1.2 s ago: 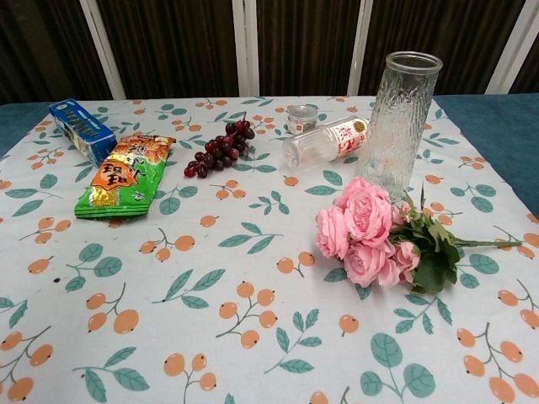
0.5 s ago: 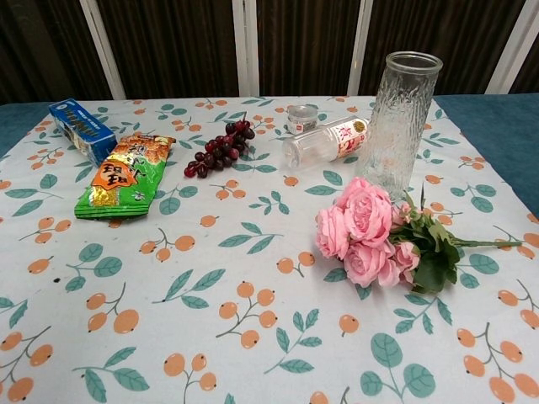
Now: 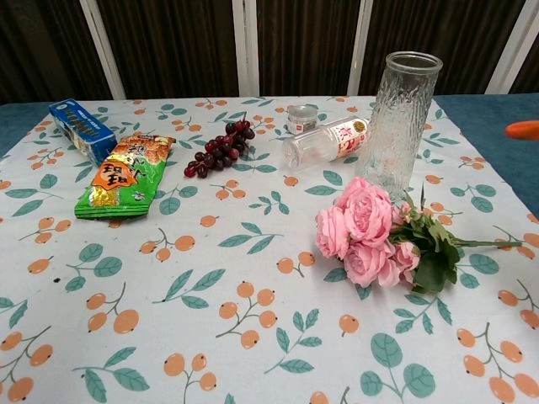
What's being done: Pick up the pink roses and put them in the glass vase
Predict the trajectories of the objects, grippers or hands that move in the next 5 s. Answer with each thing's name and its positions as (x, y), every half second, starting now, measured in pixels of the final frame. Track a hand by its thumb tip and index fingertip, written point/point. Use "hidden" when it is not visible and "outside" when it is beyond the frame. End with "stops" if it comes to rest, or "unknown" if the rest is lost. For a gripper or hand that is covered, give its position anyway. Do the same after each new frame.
pink rose bouquet: (398, 237) (398, 237) (396, 242) (431, 165) (488, 32) hidden (431, 24) (408, 20) (417, 20) (420, 23) (417, 25)
five-fingered robot hand: (537, 229)/(506, 131) (456, 268)/(413, 173) (412, 276)/(382, 198) (434, 186)/(417, 129) (488, 38)/(480, 0) outside outside outside outside outside outside

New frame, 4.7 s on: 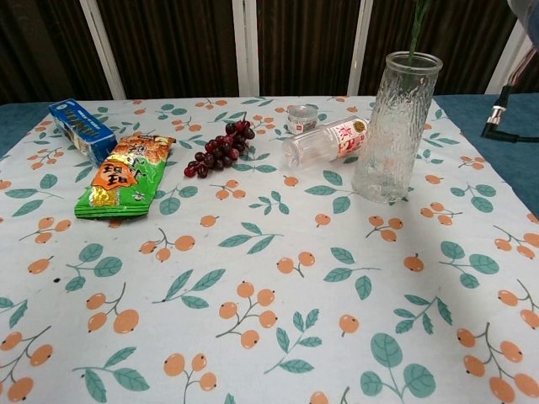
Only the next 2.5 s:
pink rose bouquet: (418, 24) (416, 27) (413, 35) (420, 37) (435, 39) (435, 39)
five-fingered robot hand: outside outside (398, 4)/(425, 0) (405, 12)/(438, 0) (408, 38)/(468, 0) (445, 73)/(481, 13)

